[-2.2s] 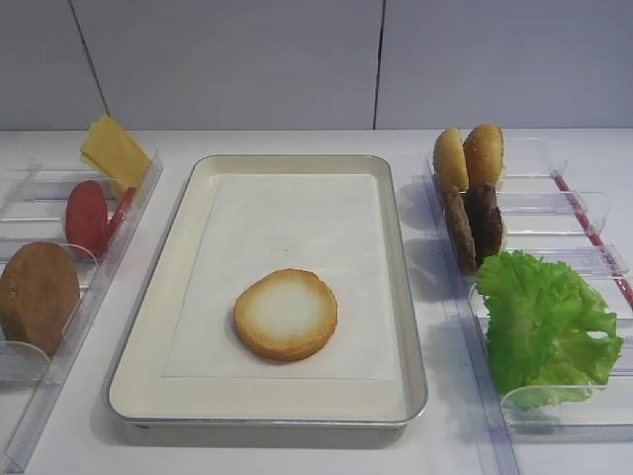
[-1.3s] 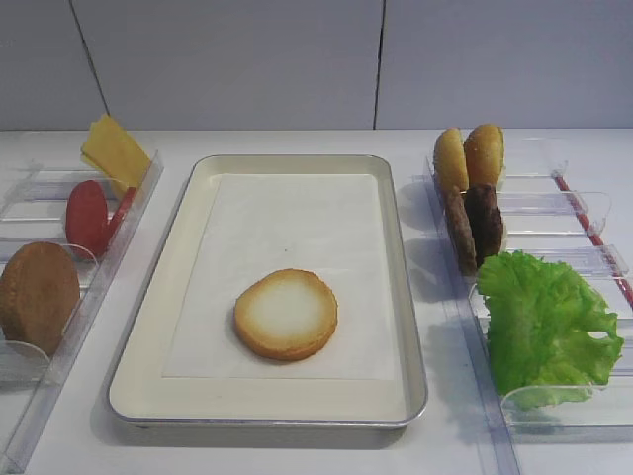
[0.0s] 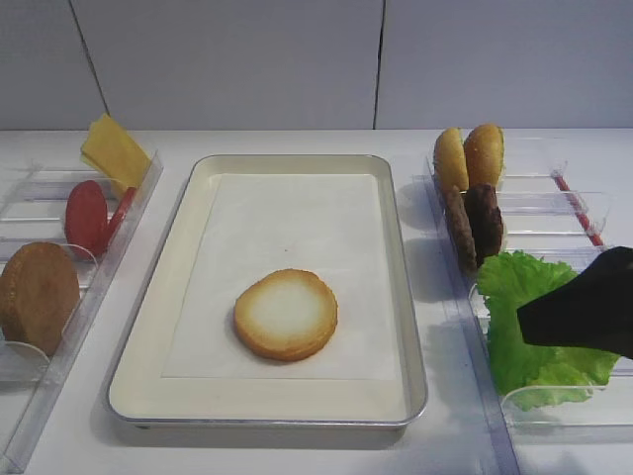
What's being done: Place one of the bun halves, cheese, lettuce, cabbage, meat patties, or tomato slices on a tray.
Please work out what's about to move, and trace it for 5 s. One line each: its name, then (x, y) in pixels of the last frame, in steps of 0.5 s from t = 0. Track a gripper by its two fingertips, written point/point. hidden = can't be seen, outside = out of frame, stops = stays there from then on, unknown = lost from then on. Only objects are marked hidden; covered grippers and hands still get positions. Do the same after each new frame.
green lettuce leaf: (518, 325) (518, 325) (517, 322) (491, 240) (416, 215) (310, 253) (238, 280) (246, 291) (261, 305) (269, 305) (283, 309)
robot's right gripper: (539, 318)/(580, 319) (513, 290)/(550, 293) (533, 286)/(536, 286) (526, 199)/(528, 199) (412, 168)/(414, 168) (250, 221)/(253, 221) (236, 245)/(238, 245) (249, 268)/(251, 268) (286, 275)/(288, 275) (298, 278)/(300, 278) (314, 280)/(316, 280)

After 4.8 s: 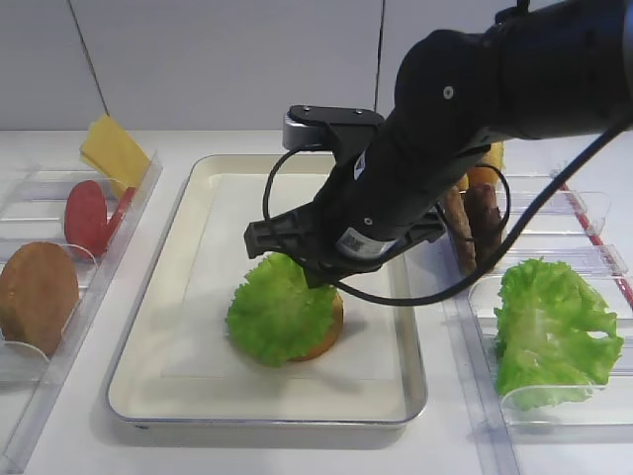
green lettuce leaf: (281, 309) (288, 310) (294, 311) stops
robot's right gripper: (309, 279)/(311, 279) (290, 294)/(348, 281) (289, 225)/(360, 206) (343, 174)/(422, 147) (422, 136)/(508, 98) outside outside stops

